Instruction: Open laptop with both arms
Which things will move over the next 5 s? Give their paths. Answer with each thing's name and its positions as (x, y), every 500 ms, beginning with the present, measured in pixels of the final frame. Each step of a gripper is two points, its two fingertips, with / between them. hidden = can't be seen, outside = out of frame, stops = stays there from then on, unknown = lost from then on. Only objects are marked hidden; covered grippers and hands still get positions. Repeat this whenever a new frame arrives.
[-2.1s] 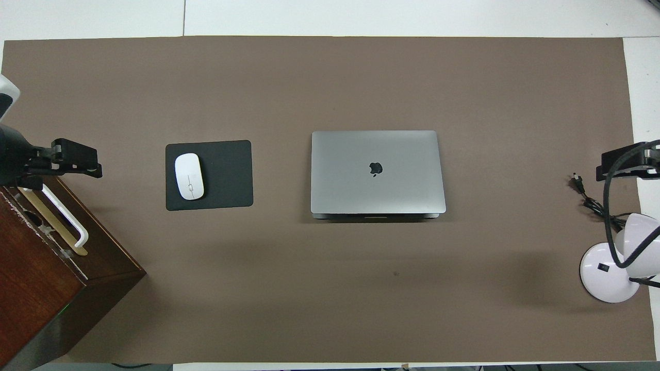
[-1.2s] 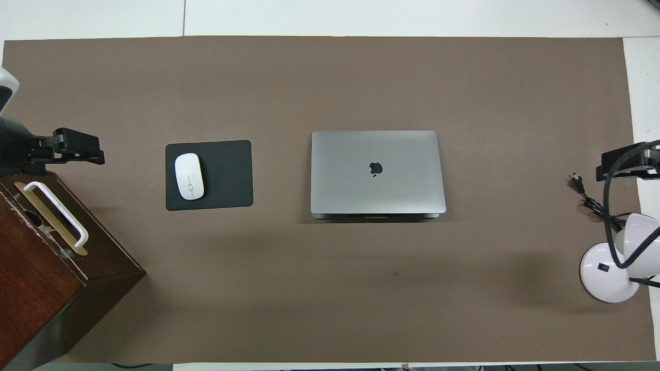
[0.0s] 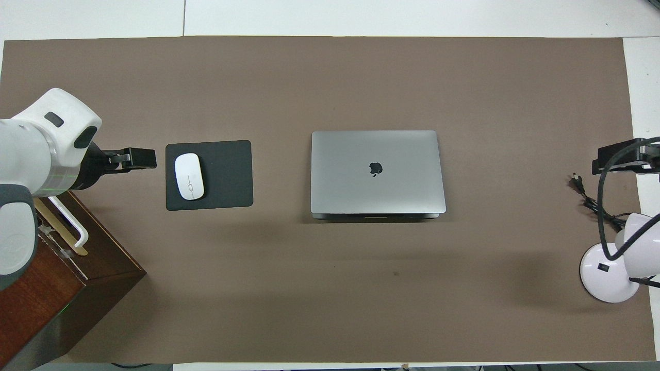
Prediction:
robot's left gripper: (151, 161)/(102, 168) (196, 185)/(149, 186) (225, 191)/(178, 196) (242, 194)/(202, 211) (264, 170)/(249, 205) (270, 186)/(270, 188) (274, 192)/(275, 193) (292, 205)/(292, 206) (305, 217)/(306, 217) (316, 220)/(317, 220) (319, 213)/(319, 213)
robot's right gripper: outside/(598, 168) (593, 148)/(545, 138) (504, 148)/(466, 128) (454, 170)/(425, 144) (433, 191)/(410, 165) (433, 216)/(414, 188) (423, 234)/(404, 205) (423, 237)/(404, 208) (424, 237)/(404, 208) (425, 234)/(406, 205) (425, 232)/(406, 203)

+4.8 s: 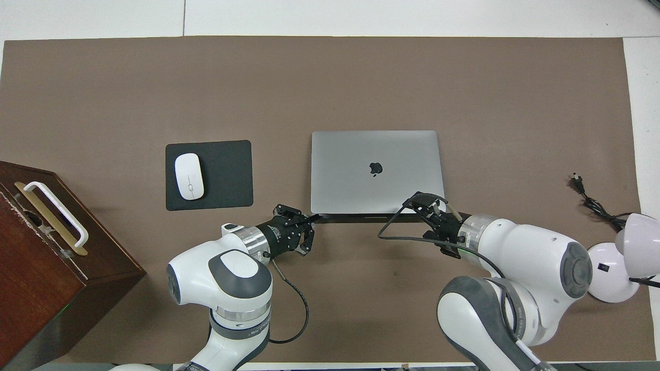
robot's right gripper: (425, 232)/(406, 204) (425, 229)/(406, 200) (423, 222)/(404, 194) (422, 214)/(402, 186) (421, 213)/(402, 185) (420, 206)/(400, 178) (415, 189)/(396, 160) (411, 175)/(393, 145) (414, 153)/(395, 122) (417, 140)/(398, 108) (422, 126)/(403, 94)

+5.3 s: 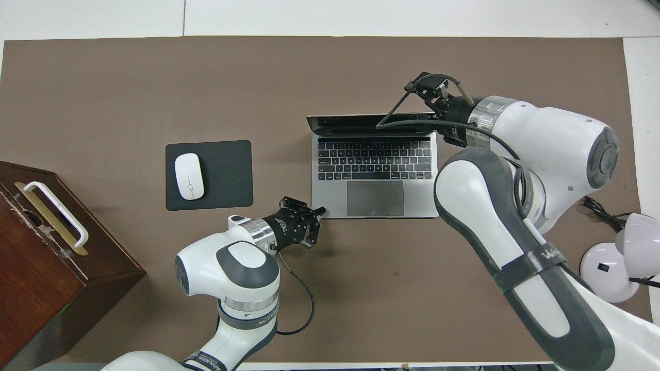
robot's left gripper: (323, 209)/(323, 209) (323, 209)/(323, 209) (323, 209)/(323, 209) (323, 209)/(323, 209) (323, 209)/(323, 209) (323, 209)/(323, 209) (316, 195)/(316, 196) (297, 168)/(298, 168) (250, 125)/(250, 125) (212, 105)/(213, 105) (186, 99)/(186, 99)
robot's right gripper: (427, 119)/(408, 87) (434, 115)/(414, 84) (435, 111)/(415, 79) (435, 106)/(416, 75) (429, 106)/(409, 73) (428, 108)/(410, 71) (451, 109)/(432, 71) (478, 113)/(447, 86) (511, 126)/(472, 111) (555, 141)/(511, 132) (593, 146)/(546, 140)

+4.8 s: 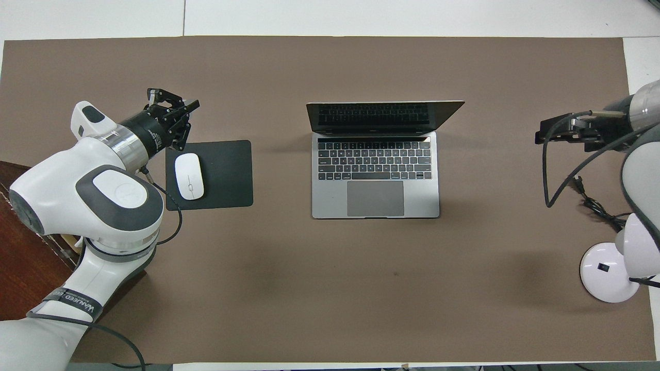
robot's left gripper: (195, 100)/(195, 101) (173, 94)/(173, 95) (147, 78)/(147, 78) (123, 111)/(123, 111) (99, 160)/(99, 160) (77, 202)/(77, 202) (95, 192)/(67, 201) (106, 187)/(57, 203) (122, 182)/(70, 194) (110, 177)/(58, 191) (111, 178)/(59, 189)
robot's right gripper: (584, 144)/(538, 137) (619, 151)/(568, 144) (655, 170)/(598, 163) outside/(608, 171) outside/(615, 167) outside/(616, 158) stops

